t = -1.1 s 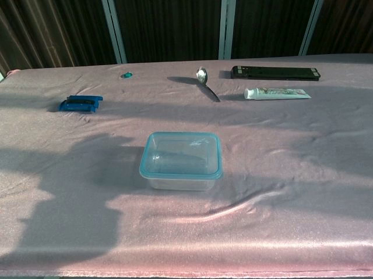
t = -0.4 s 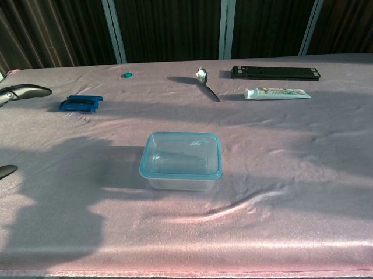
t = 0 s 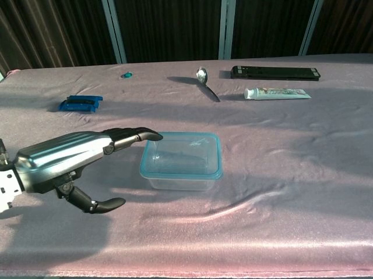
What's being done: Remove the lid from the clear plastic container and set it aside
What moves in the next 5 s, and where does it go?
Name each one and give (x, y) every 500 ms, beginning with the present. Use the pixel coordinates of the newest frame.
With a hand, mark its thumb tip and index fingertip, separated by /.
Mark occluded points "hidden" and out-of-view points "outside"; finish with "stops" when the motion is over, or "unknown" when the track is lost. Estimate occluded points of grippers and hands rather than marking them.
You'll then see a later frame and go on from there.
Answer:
clear plastic container: (181, 162) (181, 162) (181, 162) (197, 166) (211, 173) (219, 177) stops
translucent blue lid: (182, 155) (182, 155) (182, 154) (197, 157) (212, 165) (220, 169) (221, 169) (218, 169) (218, 169) (219, 168) (220, 166)
left robot hand: (125, 201)/(163, 138) (164, 186)/(196, 132) (163, 185)/(193, 134) (180, 191)/(208, 137) (193, 198)/(222, 140) (200, 202)/(231, 143) (201, 202)/(231, 146) (198, 202)/(227, 156) (198, 203)/(230, 149) (198, 204)/(231, 149) (197, 205)/(231, 152)
right robot hand: outside outside outside outside outside (322, 184)/(281, 131) (265, 200)/(245, 176) (251, 202)/(242, 185) (254, 198)/(246, 181) (256, 194)/(249, 177) (257, 188)/(251, 171)

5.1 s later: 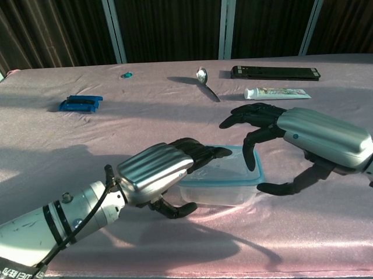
translucent blue lid: (220, 166) (218, 164) (216, 163) (217, 157) (220, 146) (223, 133) (249, 110) (283, 104) (294, 121) (295, 136) (292, 139)
left robot hand: (196, 205)/(231, 152) (197, 207)/(233, 155) (197, 208)/(233, 154) (196, 206)/(233, 150) (194, 200)/(231, 141) (190, 183)/(226, 121) (162, 160)/(193, 95) (127, 150)/(153, 85) (113, 151)/(136, 88) (90, 150)/(112, 87) (62, 148)/(86, 81)
right robot hand: (257, 187)/(252, 170) (251, 174)/(247, 158) (242, 179)/(237, 161) (242, 171)/(265, 162) (244, 158)/(280, 155) (246, 146)/(287, 148) (271, 125)/(315, 127) (302, 118)/(341, 118) (314, 139)/(327, 131) (339, 156)/(321, 122) (371, 159)/(332, 93)

